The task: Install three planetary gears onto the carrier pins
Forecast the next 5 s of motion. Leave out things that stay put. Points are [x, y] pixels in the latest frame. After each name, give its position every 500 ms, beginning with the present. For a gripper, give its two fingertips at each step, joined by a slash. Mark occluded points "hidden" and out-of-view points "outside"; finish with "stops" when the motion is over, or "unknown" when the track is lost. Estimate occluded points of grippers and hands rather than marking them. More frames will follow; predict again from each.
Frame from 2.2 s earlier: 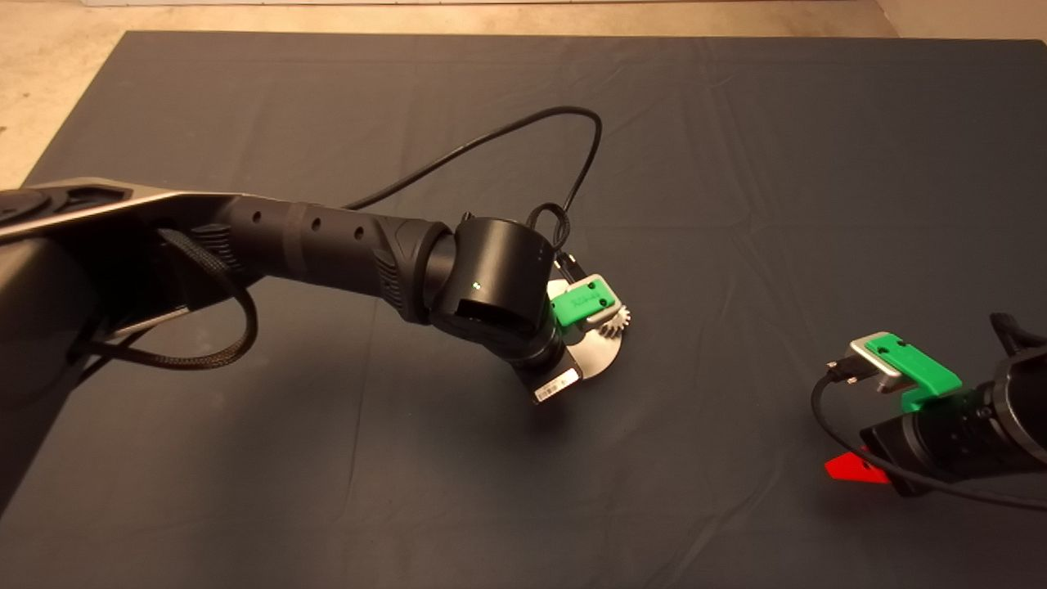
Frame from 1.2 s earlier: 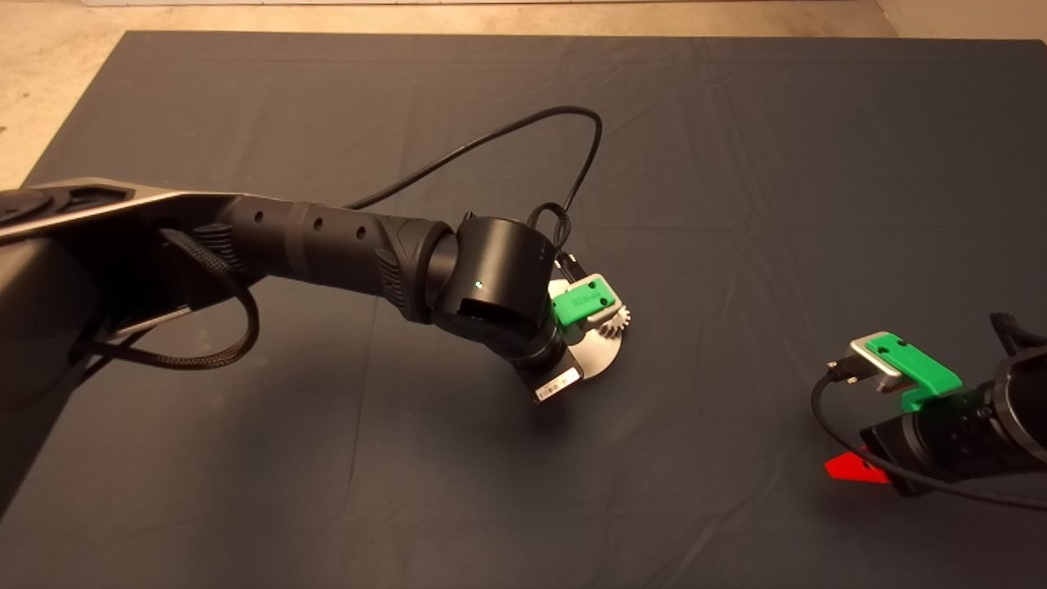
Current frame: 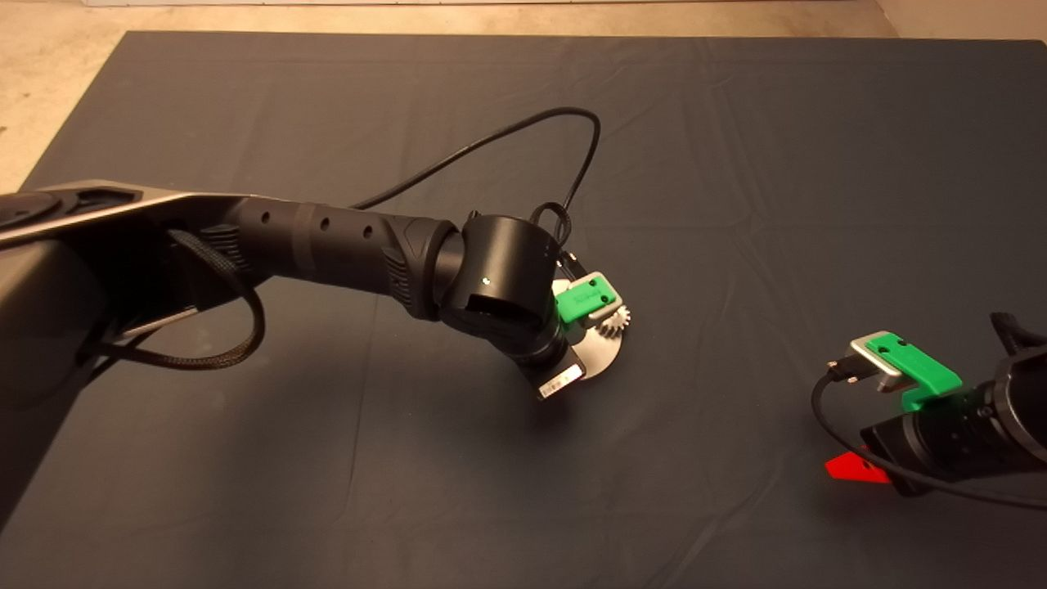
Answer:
robot's left gripper: [539, 349]/[552, 366] [545, 355]/[557, 372] [544, 354]/[557, 371] [545, 354]/[558, 372] [542, 350]/[561, 375] [540, 348]/[561, 377] [522, 343]/[543, 372] [462, 319]/[485, 345] [438, 296]/[464, 322] [424, 285]/[450, 309] [434, 295]/[459, 319]

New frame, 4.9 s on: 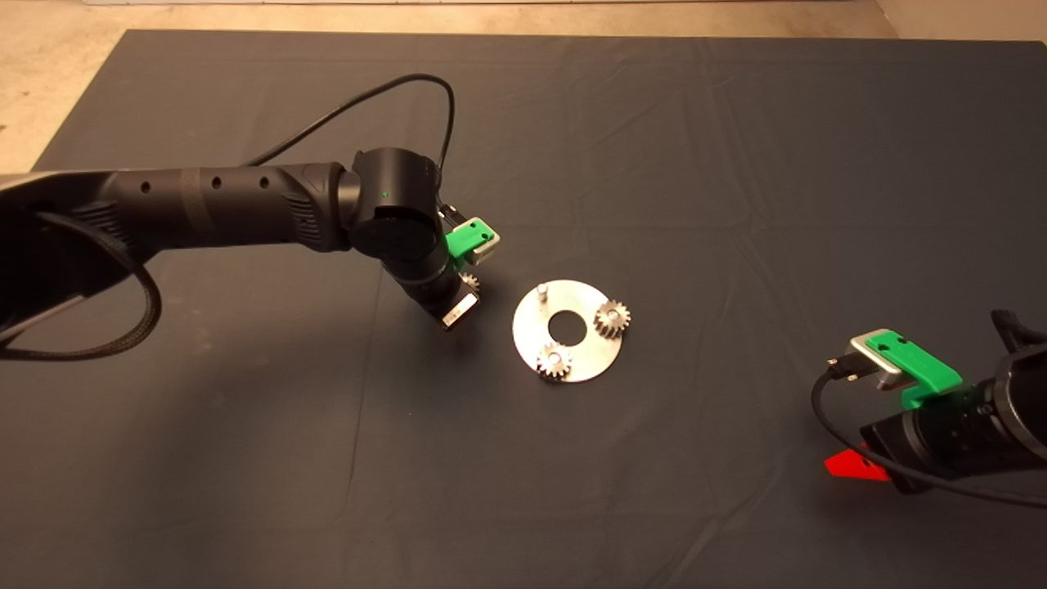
robot's left gripper: [431, 295]/[457, 319] [439, 292]/[466, 314] [447, 290]/[473, 311] [450, 288]/[476, 309] [452, 287]/[478, 308] [456, 285]/[480, 304] [458, 284]/[478, 298] [459, 285]/[477, 299] [461, 288]/[476, 299] [469, 311]/[481, 322] [470, 287]/[482, 300]

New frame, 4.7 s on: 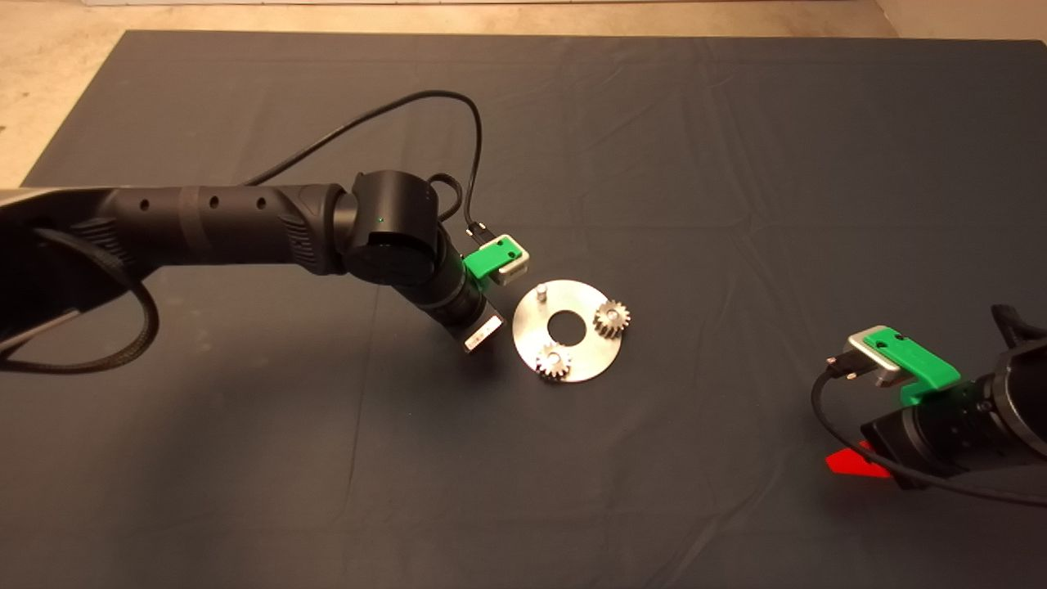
robot's left gripper: [470, 318]/[482, 331] [483, 289]/[495, 302] [523, 287]/[535, 300] [531, 282]/[543, 294] [544, 275]/[556, 287] [544, 274]/[556, 286] [545, 278]/[557, 289] stops

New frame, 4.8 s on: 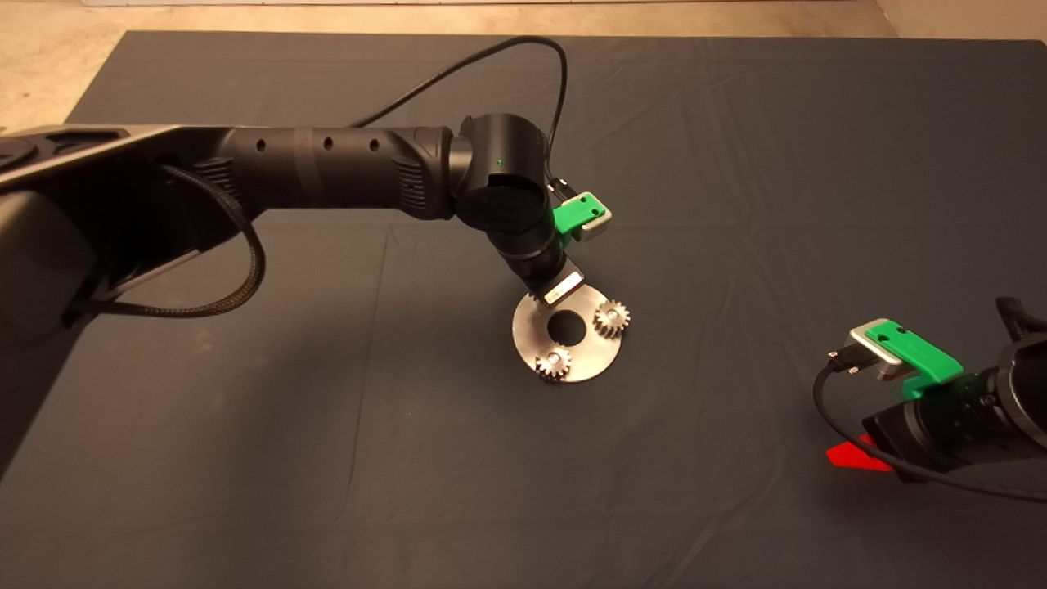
robot's left gripper: [540, 277]/[551, 289] [538, 279]/[549, 291] [538, 279]/[549, 291] [539, 279]/[549, 290] [539, 279]/[550, 290] [538, 277]/[552, 291] [539, 275]/[555, 291] [539, 271]/[561, 293] [512, 272]/[538, 301] [401, 325]/[436, 359] [220, 429]/[278, 447]
robot's right gripper: [838, 459]/[888, 437] [838, 458]/[888, 436] [838, 458]/[888, 436] [838, 458]/[888, 435] [838, 456]/[888, 434] [838, 456]/[888, 434] [838, 456]/[888, 434] [837, 452]/[888, 430] [835, 443]/[886, 422] [747, 387]/[791, 358] [726, 386]/[776, 364]

